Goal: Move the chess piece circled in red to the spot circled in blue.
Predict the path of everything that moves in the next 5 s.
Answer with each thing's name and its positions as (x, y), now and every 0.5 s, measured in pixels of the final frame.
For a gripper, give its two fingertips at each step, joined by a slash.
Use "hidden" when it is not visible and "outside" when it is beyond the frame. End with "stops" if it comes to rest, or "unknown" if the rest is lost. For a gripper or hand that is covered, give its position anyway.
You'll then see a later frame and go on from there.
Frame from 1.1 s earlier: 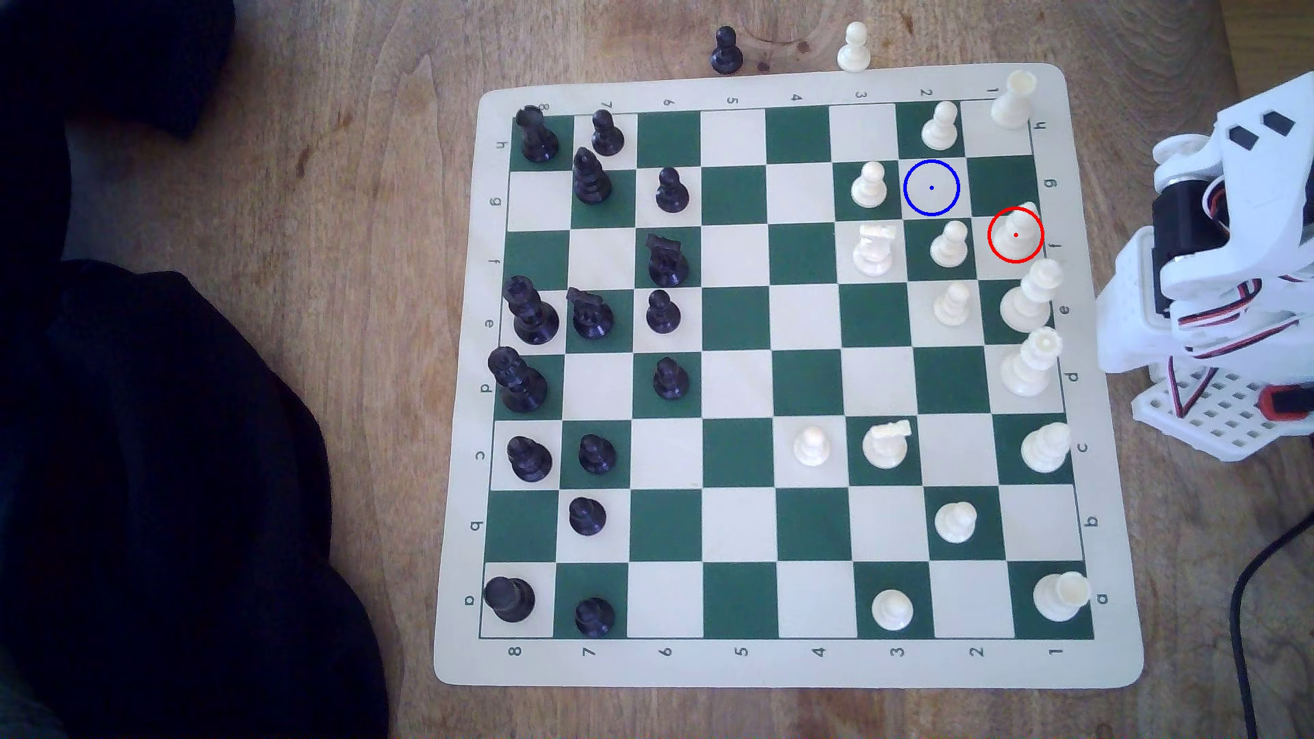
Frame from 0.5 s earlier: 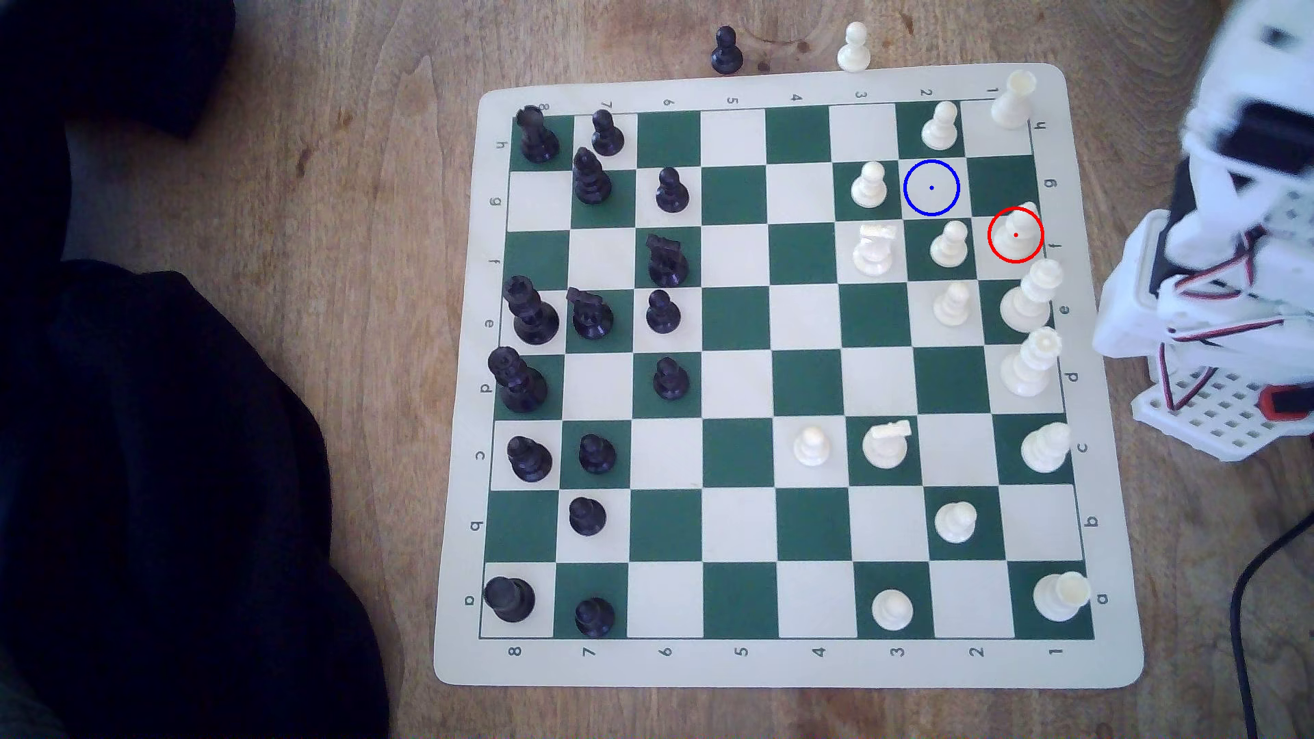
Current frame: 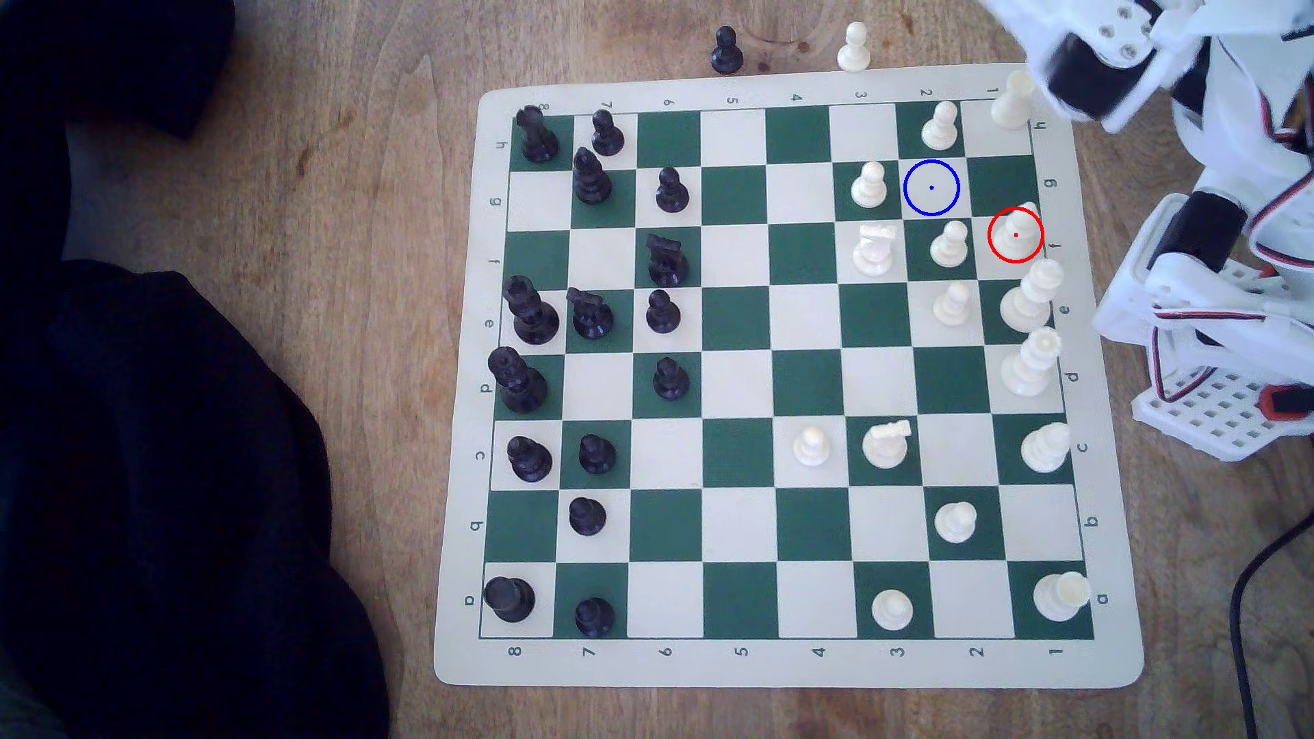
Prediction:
white chess bishop: (1016, 230) (1016, 230) (1016, 230) (1016, 230) (1016, 230) (1016, 230) (1016, 230) (1000, 204) (970, 169) (933, 174) (935, 180)
gripper: outside (1025, 145)/(1031, 139) (1031, 202)/(1043, 193) (1017, 222)/(1040, 203) (1021, 232)/(1045, 211) (1004, 224)/(1023, 208) (1003, 229)/(1013, 220) (1018, 218)/(1028, 209) (951, 154)/(961, 145) (928, 159)/(937, 151) (925, 166)/(934, 158)

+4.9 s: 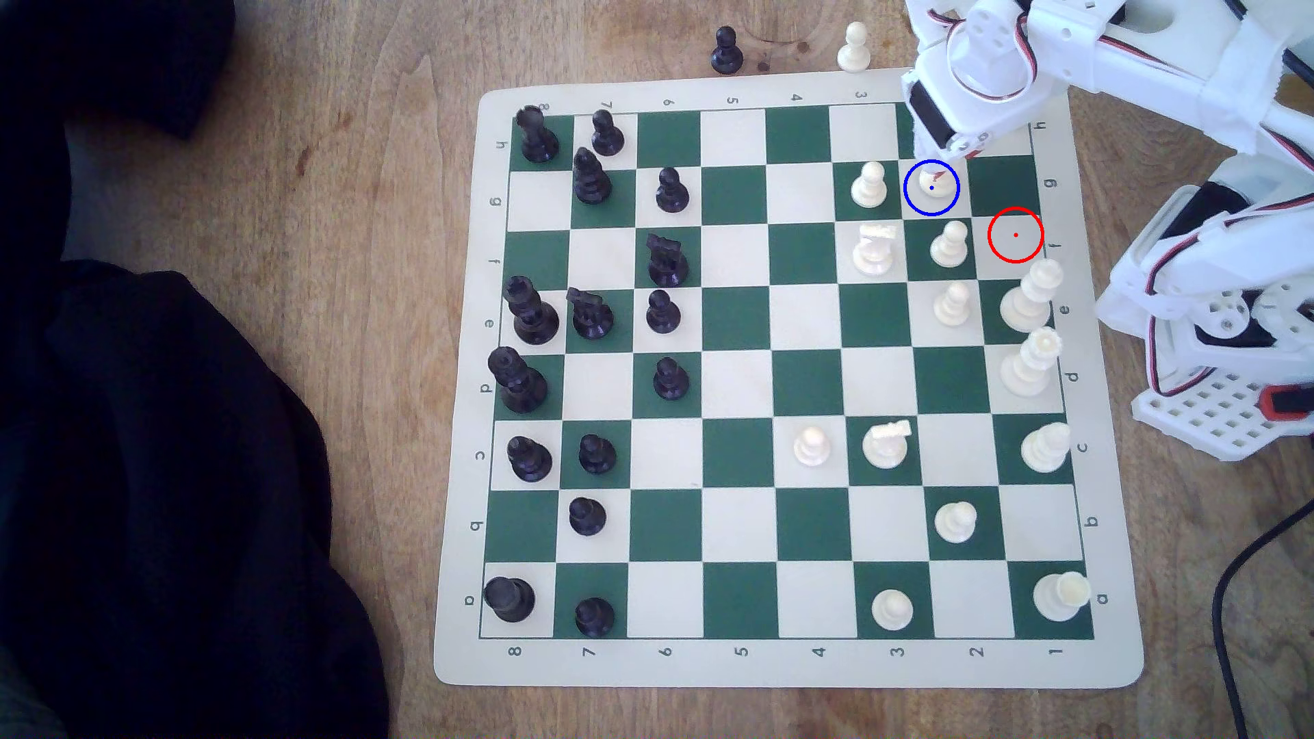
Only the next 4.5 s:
gripper: (928, 167)/(938, 159) (917, 171)/(926, 163) (922, 183)/(933, 172) (932, 187)/(957, 163) (928, 166)/(955, 141) (914, 160)/(922, 153) (931, 158)/(940, 150) (928, 172)/(936, 164) (931, 173)/(944, 159) (948, 162)/(977, 132)

